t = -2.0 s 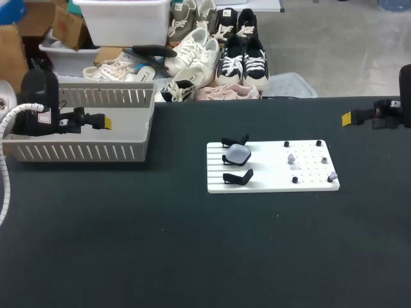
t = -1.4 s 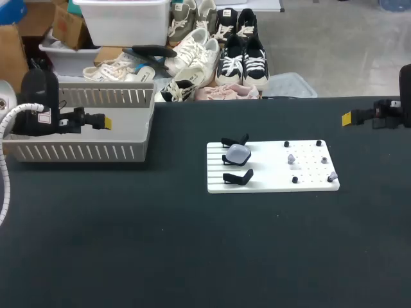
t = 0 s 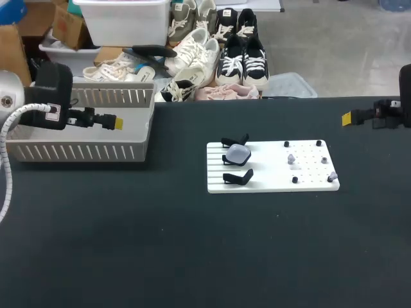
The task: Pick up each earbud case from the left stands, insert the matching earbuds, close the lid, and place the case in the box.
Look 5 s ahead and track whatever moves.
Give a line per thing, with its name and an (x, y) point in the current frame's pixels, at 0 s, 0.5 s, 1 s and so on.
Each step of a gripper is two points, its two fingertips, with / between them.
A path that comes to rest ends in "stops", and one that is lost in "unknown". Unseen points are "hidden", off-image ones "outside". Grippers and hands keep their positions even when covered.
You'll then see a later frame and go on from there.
robot's left gripper: (93, 120)/(120, 125) (126, 100)/(144, 118) (173, 104)/(179, 128) (197, 117)/(200, 141) (210, 129)/(212, 152) (217, 140)/(217, 161) (225, 145)/(225, 164) (230, 145)/(231, 161) (233, 148)/(233, 162) (234, 150)/(234, 161) (233, 151)/(233, 158)

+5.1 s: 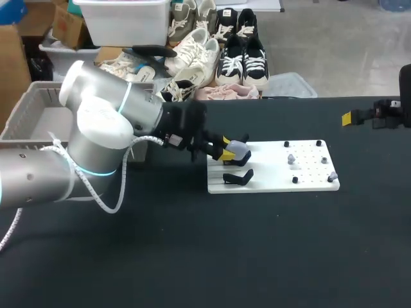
lavender earbud case: (236, 150) (243, 134) (245, 133) (244, 133) (245, 133) (254, 140) (255, 144) (254, 149) stops
robot's left gripper: (232, 149)/(232, 156) (238, 131)/(237, 139) (242, 132)/(242, 141) (239, 132)/(240, 141) (240, 131)/(241, 140) (251, 138)/(251, 147) (252, 143)/(252, 152) (251, 146)/(251, 155) stops
robot's right gripper: (345, 122)/(373, 124) (345, 121)/(373, 124) (345, 121)/(373, 124) (345, 121)/(373, 124) (343, 124)/(371, 127) (334, 132)/(361, 129) (315, 144)/(339, 129) (293, 153)/(317, 136) (276, 157)/(301, 141) (264, 157)/(290, 142) (262, 155)/(289, 140)

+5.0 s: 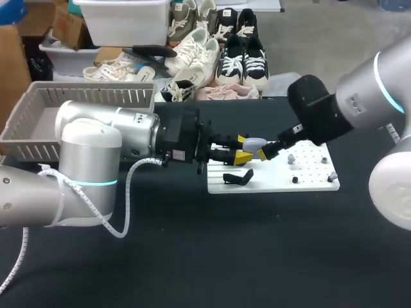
robot's right gripper: (262, 155)/(289, 140) (260, 154)/(287, 139) (260, 153)/(288, 138) (261, 145)/(289, 131) (277, 127)/(305, 111) (319, 149)/(348, 130) (329, 168)/(361, 149) (327, 178)/(356, 161) (330, 179)/(346, 170) (328, 179)/(344, 171) (330, 180)/(345, 173)

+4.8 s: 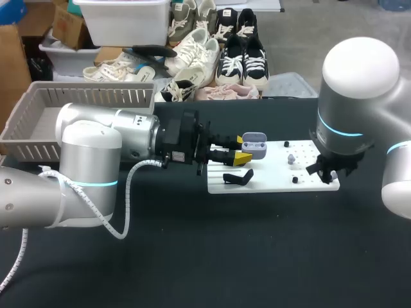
lavender earbud: (333, 176) (333, 176) hidden hidden hidden hidden hidden hidden (333, 151) (331, 153) (326, 148)
robot's right gripper: (329, 179)/(344, 172) (331, 180)/(344, 174) (335, 179)/(340, 177) (334, 179)/(339, 176) (335, 173)/(341, 170) (334, 162)/(340, 160) (337, 163)/(343, 160) (333, 155)/(341, 154) (331, 154)/(338, 154) (331, 155)/(338, 156) (325, 150)/(331, 152)

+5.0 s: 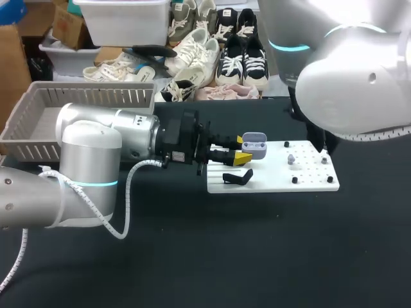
lavender earbud: (326, 148) (322, 145) (307, 139) (278, 136) (263, 137) (257, 138) (256, 139) (256, 141) (257, 141) (257, 143) (258, 144)
robot's right gripper: (325, 150)/(331, 152) (324, 149)/(330, 151) (309, 139)/(315, 141) (277, 137)/(283, 139) (260, 137)/(266, 139) (256, 137)/(262, 139) (256, 139)/(262, 141) (257, 141)/(262, 143) (257, 142)/(263, 144) stops

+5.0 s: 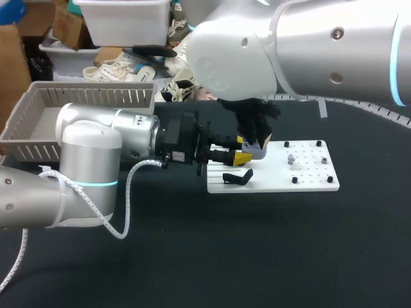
robot's right gripper: (256, 144)/(263, 147) (256, 134)/(269, 139) (282, 129)/(301, 135) (307, 128)/(328, 134) (299, 135)/(319, 142) (291, 150)/(317, 160) (287, 156)/(306, 164) (285, 155)/(301, 163) (286, 155)/(299, 162) (286, 157)/(298, 163) (287, 158)/(297, 163)

